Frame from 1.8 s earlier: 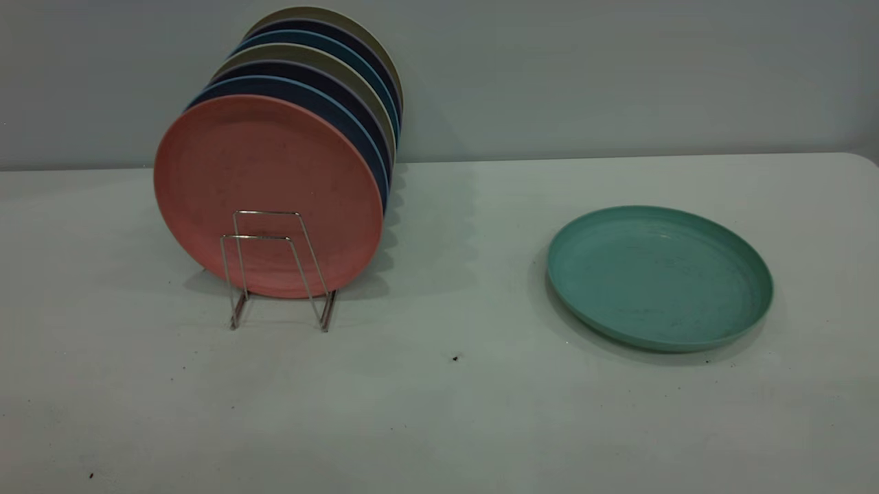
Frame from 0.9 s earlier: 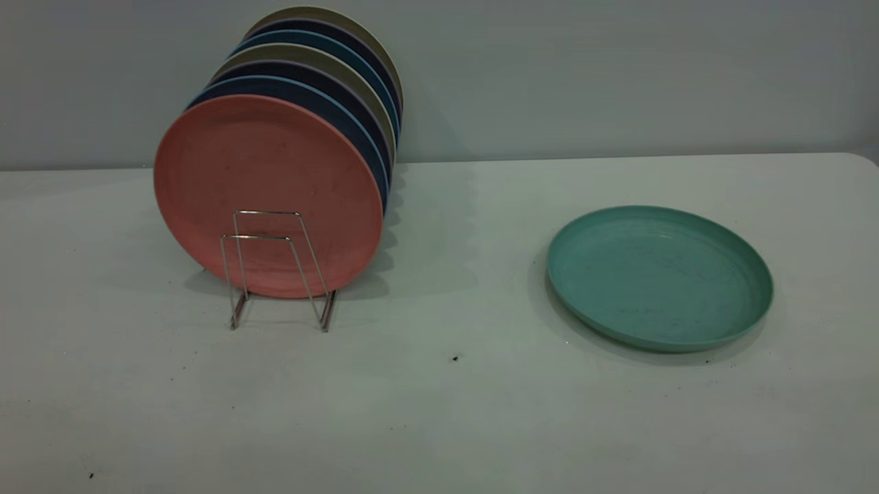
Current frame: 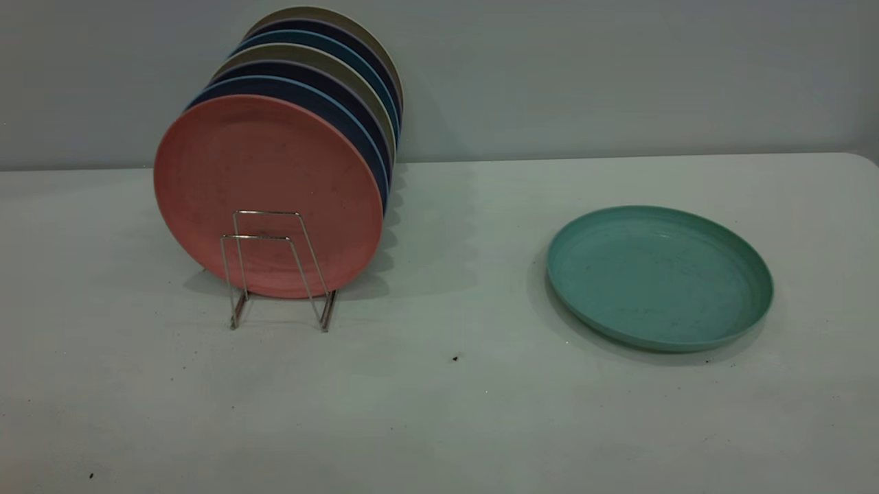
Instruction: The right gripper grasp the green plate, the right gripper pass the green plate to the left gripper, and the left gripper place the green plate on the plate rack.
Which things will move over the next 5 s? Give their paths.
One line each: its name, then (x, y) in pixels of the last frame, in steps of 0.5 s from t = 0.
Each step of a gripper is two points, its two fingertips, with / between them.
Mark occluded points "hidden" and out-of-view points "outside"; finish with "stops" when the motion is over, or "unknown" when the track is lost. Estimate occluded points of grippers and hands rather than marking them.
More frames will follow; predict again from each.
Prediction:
green plate: (661, 277) (661, 277) (661, 277) (661, 277) (661, 277) (661, 277) (661, 277) (661, 277) (652, 278) (631, 273) (599, 262)
robot's left gripper: outside outside outside outside outside outside outside outside outside outside (209, 150)/(255, 136)
robot's right gripper: outside outside outside (708, 183)/(747, 199) (801, 211)/(834, 232) (801, 260)/(830, 282) (785, 280)/(814, 303) (756, 275)/(785, 298) (731, 290)/(740, 296) (759, 259)/(760, 260) (749, 190)/(750, 191)

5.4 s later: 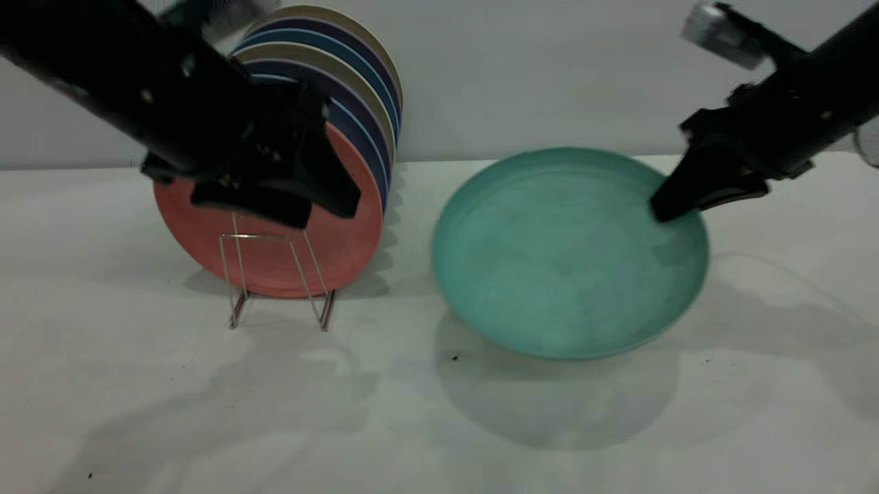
green plate: (570, 252) (459, 235) (409, 241) (359, 248) (310, 221) (273, 170) (260, 151) (247, 131) (240, 129) (249, 180) (255, 218)
robot's left gripper: (310, 216)/(354, 205) (314, 233)/(358, 221) (350, 205)/(362, 200) (335, 204)/(344, 207) (255, 132)/(253, 142) (276, 87)/(271, 98) (223, 8)/(221, 19) (216, 10)/(214, 21) (235, 52)/(234, 63) (237, 95)/(235, 110) (228, 49)/(223, 102)
robot's right gripper: (659, 211)/(660, 211) (556, 198)/(557, 198) (528, 168)/(533, 171) (585, 176)/(623, 197) (690, 181)/(718, 200) (694, 185)/(722, 202) (695, 185)/(723, 202) stops

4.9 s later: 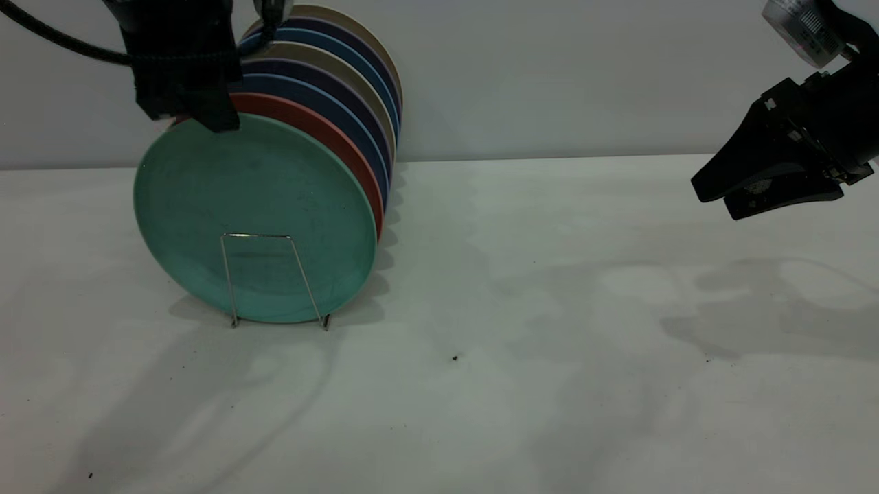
robot's left gripper: (236, 75)/(231, 122) outside/(165, 44) outside/(42, 74) outside outside outside outside outside outside outside outside
robot's right gripper: (698, 191)/(726, 208) (694, 195)/(722, 211) (767, 208)/(820, 193) outside outside outside outside outside outside outside outside

